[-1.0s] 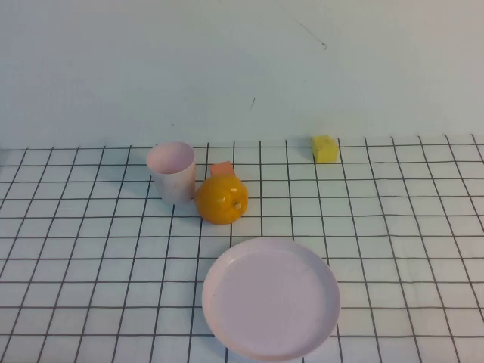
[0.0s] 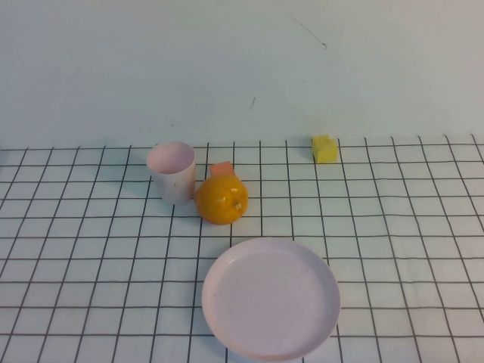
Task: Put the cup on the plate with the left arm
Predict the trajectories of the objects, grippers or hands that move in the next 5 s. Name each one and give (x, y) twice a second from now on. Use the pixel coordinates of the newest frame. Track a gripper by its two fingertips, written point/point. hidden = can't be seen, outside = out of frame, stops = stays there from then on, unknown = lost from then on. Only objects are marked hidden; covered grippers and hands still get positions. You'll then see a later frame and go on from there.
pink cup: (172, 172) (172, 172) (172, 172) (172, 172) (172, 172) (172, 172) (170, 113) (186, 99) (250, 254) (270, 302) (275, 275)
robot's left gripper: outside outside outside (67, 144)/(100, 142) (126, 138)/(166, 137) (143, 159)/(162, 160) (150, 151)/(151, 152) (159, 12)/(160, 12) (231, 224)/(232, 225) (251, 280)/(252, 281) (258, 259)/(259, 260)

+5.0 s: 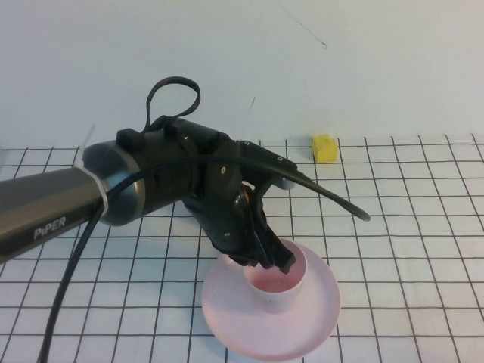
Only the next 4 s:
robot's left gripper: (258, 259)/(259, 260) (245, 251)/(268, 262) (192, 121)/(197, 123) (93, 80)/(94, 80) outside outside outside outside outside

